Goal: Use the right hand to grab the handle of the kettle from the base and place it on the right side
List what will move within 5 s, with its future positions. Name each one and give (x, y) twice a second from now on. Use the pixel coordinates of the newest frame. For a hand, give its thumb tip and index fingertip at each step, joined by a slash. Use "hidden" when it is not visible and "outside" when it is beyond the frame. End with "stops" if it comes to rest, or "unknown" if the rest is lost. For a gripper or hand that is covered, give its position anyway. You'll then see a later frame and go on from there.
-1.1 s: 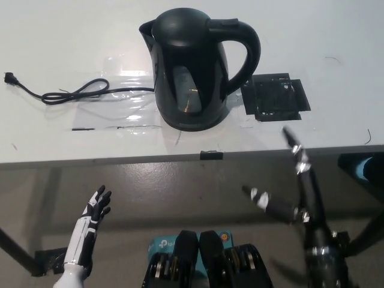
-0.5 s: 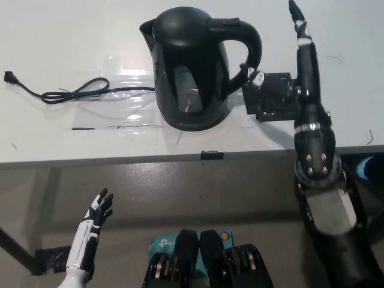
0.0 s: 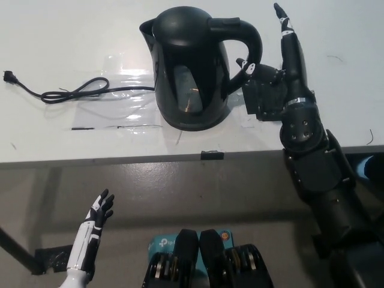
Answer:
black electric kettle: (196, 67) (197, 67) (201, 64) (209, 49) (234, 13) (282, 9) (297, 43) (277, 61) (270, 63) stops
left hand: (112, 212)/(107, 190) (112, 212)/(108, 191) (113, 212)/(108, 191) (112, 212)/(108, 190) (114, 211)/(109, 189) (114, 212)/(109, 190) (113, 214)/(109, 192) (115, 215)/(108, 192) (117, 216)/(109, 192) (118, 217)/(109, 192) (117, 212)/(108, 188)
right hand: (238, 61)/(275, 4) (239, 55)/(271, 7) (249, 37)/(259, 21) (259, 34)/(269, 20) (282, 4)/(295, 2) (330, 0)/(344, 0) (344, 17)/(351, 3) (318, 41)/(330, 23) (305, 71)/(347, 36) (312, 74)/(368, 27) (323, 87)/(374, 41)

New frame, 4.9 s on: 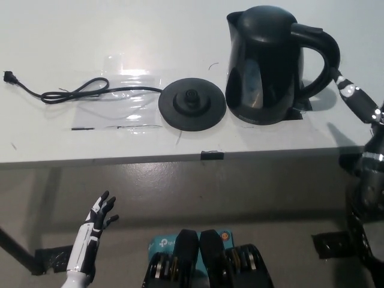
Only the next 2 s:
left hand: (118, 217)/(107, 191) (115, 195)/(109, 173) (116, 202)/(111, 180) (118, 208)/(115, 186) (118, 208)/(117, 187)
right hand: (333, 71)/(383, 27) (284, 152)/(335, 95) (265, 214)/(304, 153) (262, 231)/(295, 170) (261, 234)/(291, 173)

